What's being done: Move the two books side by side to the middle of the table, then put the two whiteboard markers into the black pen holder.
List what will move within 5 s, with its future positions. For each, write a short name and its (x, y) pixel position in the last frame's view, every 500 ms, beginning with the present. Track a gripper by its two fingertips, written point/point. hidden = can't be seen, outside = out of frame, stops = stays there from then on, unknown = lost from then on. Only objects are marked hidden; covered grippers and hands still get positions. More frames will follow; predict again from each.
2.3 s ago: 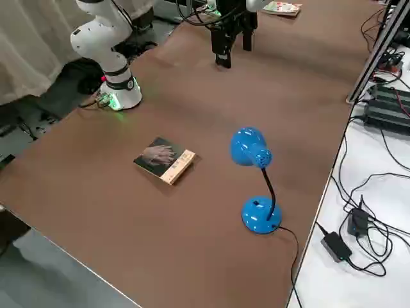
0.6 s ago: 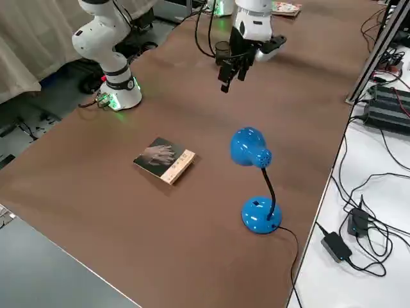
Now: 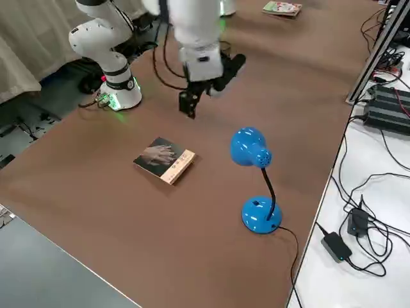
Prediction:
dark book with hands on cover: (165, 160) (165, 160) (165, 160) (165, 160) (165, 160) (165, 159) (166, 157) (163, 150) (154, 133) (146, 116) (149, 88)
colorful book with green edge: (282, 8) (282, 8) (282, 8) (282, 8) (283, 7) (285, 5) (288, 3) (292, 2) (299, 5) (306, 7) (312, 15)
robot's left gripper: outside outside/(298, 4) outside/(297, 6) (296, 0)/(296, 8) (297, 2)/(297, 7) (297, 0)/(297, 2) outside outside outside outside (334, 4)/(333, 7)
robot's right gripper: (193, 116)/(209, 96) (168, 152)/(177, 125) (170, 181)/(175, 158) (178, 190)/(182, 169) (174, 191)/(177, 171) (174, 180)/(175, 161) (176, 177)/(177, 161) (178, 170)/(178, 167) (175, 153)/(175, 150) (161, 129)/(161, 126) (162, 103)/(162, 99)

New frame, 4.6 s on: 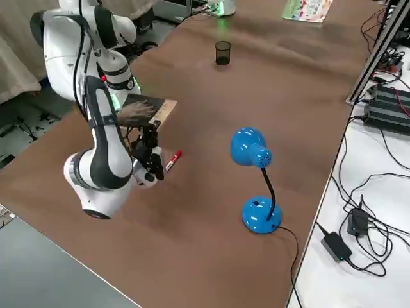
dark book with hands on cover: (144, 112) (150, 82) (176, 49) hidden hidden hidden hidden hidden (270, 70) (269, 72) (269, 74)
colorful book with green edge: (307, 8) (313, 17) (306, 30) (295, 46) (285, 59) (280, 65) (279, 66) stops
robot's left gripper: outside (336, 5)/(335, 7) (333, 17)/(332, 19) (316, 33)/(316, 35) (308, 46)/(308, 49) (304, 53)/(303, 55) (299, 59)/(298, 61) (299, 59)/(298, 61) (305, 50)/(303, 60) (315, 41)/(313, 51) (328, 27)/(327, 34)
robot's right gripper: (160, 125)/(159, 122) (164, 95)/(163, 91) (183, 52)/(184, 47) (230, 41)/(231, 36) (271, 33)/(273, 28) (293, 44)/(295, 40) (293, 68)/(295, 64) (289, 80)/(290, 77) (287, 84)/(289, 81) (284, 89)/(286, 87) (281, 93)/(283, 91)

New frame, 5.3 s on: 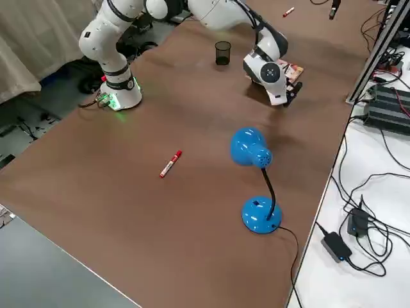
dark book with hands on cover: (268, 76) (268, 82) (267, 88) stops
robot's left gripper: (333, 15)/(332, 18) outside outside outside outside outside outside outside outside (288, 5)/(300, 5) (285, 7)/(295, 8)
robot's right gripper: (280, 94)/(281, 92) (278, 96)/(280, 93) (274, 101)/(283, 89) (274, 115)/(285, 99) (268, 119)/(279, 102) (243, 124)/(254, 106) (224, 118)/(234, 100) (204, 127)/(210, 107) (185, 145)/(182, 125) (175, 150)/(167, 132) (191, 148)/(178, 134)

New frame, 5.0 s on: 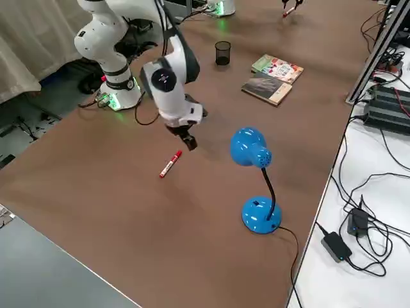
red-capped whiteboard marker: (170, 164) (170, 164) (170, 164) (170, 164) (170, 164) (170, 164) (173, 160) (184, 151) (196, 133) (209, 102) (223, 72)
red-capped whiteboard marker: (288, 12) (290, 12) (291, 12) (293, 11) (297, 9) (283, 11) (267, 12) (252, 13) (243, 15) (243, 21) (243, 26)
robot's left gripper: (285, 7)/(295, 8) (285, 14)/(293, 15) (288, 14)/(290, 14) (295, 10)/(297, 10) (300, 9)/(302, 9) (286, 12)/(289, 12) (267, 11)/(270, 11) (253, 9)/(255, 10) (240, 16)/(243, 17) (236, 28)/(239, 28) (244, 29)/(246, 29)
robot's right gripper: (191, 148)/(178, 134) (204, 145)/(185, 136) (192, 157)/(174, 149) (182, 164)/(165, 154) (179, 164)/(164, 155) (180, 163)/(170, 157) (176, 160)/(173, 158) (181, 157)/(178, 155) (201, 128)/(198, 127) (217, 94)/(214, 93) (228, 61)/(225, 60)

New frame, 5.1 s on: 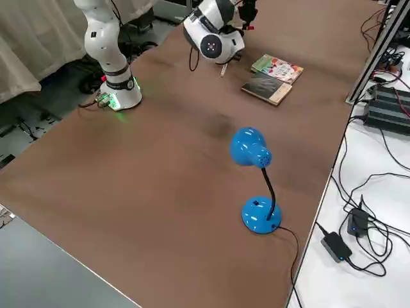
robot's left gripper: (246, 29)/(248, 29) (243, 31)/(245, 31) (236, 35)/(239, 34) (237, 41)/(239, 40) (233, 43)/(236, 41) (230, 42)/(240, 35) (247, 35)/(257, 28) (267, 32)/(277, 23) (285, 23)/(295, 15) (308, 0)/outside outside
robot's right gripper: (231, 55)/(227, 54) (237, 40)/(233, 39) (241, 39)/(237, 38) (243, 42)/(239, 42) (243, 44)/(239, 43) (242, 36)/(239, 35) (239, 27)/(236, 26) (238, 26)/(235, 26) (232, 22)/(229, 22) (231, 27)/(227, 27) (229, 31)/(226, 31)

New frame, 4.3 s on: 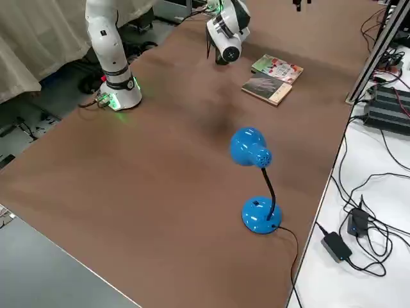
robot's left gripper: (300, 10)/(309, 3) outside outside outside outside outside stops
robot's right gripper: (231, 25)/(228, 25) (230, 30)/(227, 30) (230, 34)/(225, 34) (236, 35)/(225, 35) (256, 38)/(238, 37) (262, 54)/(244, 47) (264, 75)/(248, 61) (258, 85)/(244, 68) (242, 80)/(245, 61) (239, 71)/(247, 53) (233, 76)/(244, 59)

